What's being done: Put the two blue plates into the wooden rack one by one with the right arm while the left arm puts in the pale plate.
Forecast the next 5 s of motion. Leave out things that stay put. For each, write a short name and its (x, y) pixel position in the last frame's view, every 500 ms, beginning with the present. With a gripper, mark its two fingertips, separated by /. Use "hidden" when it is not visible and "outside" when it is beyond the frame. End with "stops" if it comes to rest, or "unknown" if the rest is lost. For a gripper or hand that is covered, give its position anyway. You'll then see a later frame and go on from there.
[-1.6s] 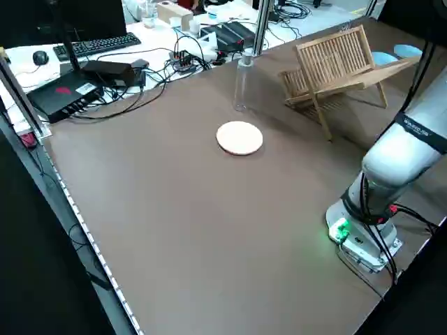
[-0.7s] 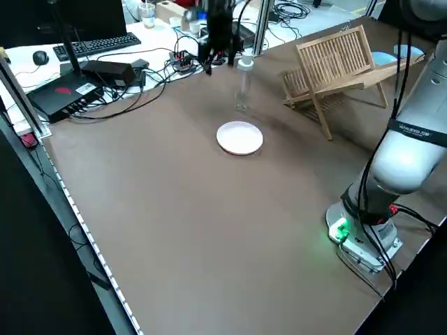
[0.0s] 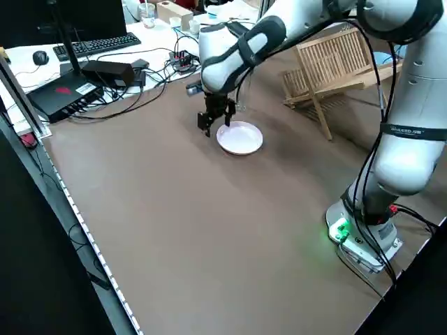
pale pink plate: (240, 137) (240, 137) (240, 137) (254, 122) (268, 106) (295, 93) (324, 81) (353, 69) (352, 73) (349, 79) (349, 80)
blue plate: (382, 59) (382, 59) (382, 59) (382, 59) (382, 59) (382, 59) (382, 59) (382, 59) (388, 56) (393, 52) (400, 45)
left gripper: (208, 136)/(228, 126) (215, 143)/(226, 136) (221, 150)/(225, 147) (233, 130)/(235, 127) (244, 111)/(246, 107) (272, 99)/(275, 96) (304, 89)/(306, 85) (335, 78)/(338, 75) (326, 70)/(331, 63) (313, 63)/(321, 51) outside
right gripper: outside outside outside outside (388, 43)/(401, 39) (389, 47)/(399, 44) (390, 52)/(396, 49) (390, 56)/(394, 54) (396, 52)/(399, 50) (402, 48)/(405, 46) (410, 40)/(411, 38)

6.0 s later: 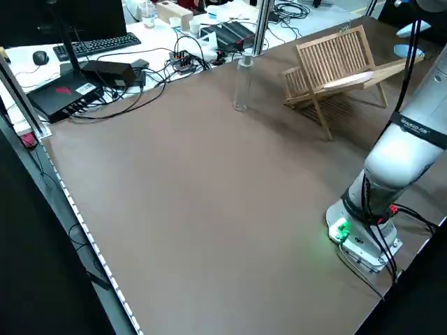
blue plate: (413, 29) (404, 39) (394, 49) (387, 58) (385, 60) (383, 62) stops
right gripper: (425, 24)/(424, 21) (419, 33)/(417, 30) (412, 42)/(410, 38) (408, 48)/(405, 44) (415, 42)/(410, 36) (423, 36)/(415, 29) (428, 36)/(418, 29) (431, 41)/(419, 37) (429, 49)/(417, 45) (427, 51)/(416, 48) (425, 53)/(416, 49)

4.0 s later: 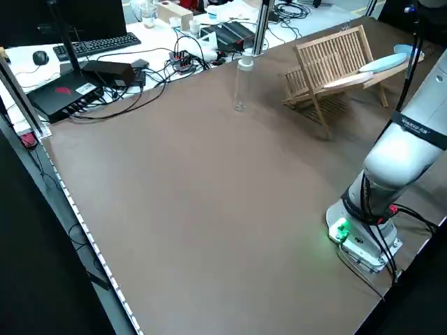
blue plate: (409, 52) (409, 52) (409, 52) (409, 52) (409, 52) (413, 49) (417, 45) (411, 40) (406, 34) (400, 32) (394, 43)
right gripper: (429, 49)/(417, 45) (427, 51)/(416, 48) (425, 53)/(416, 49) (423, 52)/(417, 49) (420, 52)/(418, 50) (423, 48)/(421, 46) (426, 45)/(424, 42) (423, 37)/(420, 34) (419, 30)/(417, 26) (415, 26)/(413, 22) (411, 35)/(408, 32)

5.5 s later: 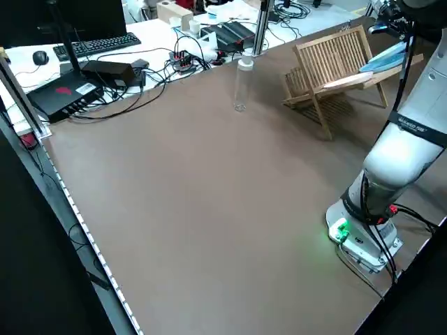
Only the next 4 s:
blue plate: (388, 53) (385, 57) (383, 59) stops
right gripper: (407, 45)/(404, 41) (410, 47)/(403, 39) (411, 41)/(402, 31) (411, 31)/(401, 22) outside outside outside outside outside

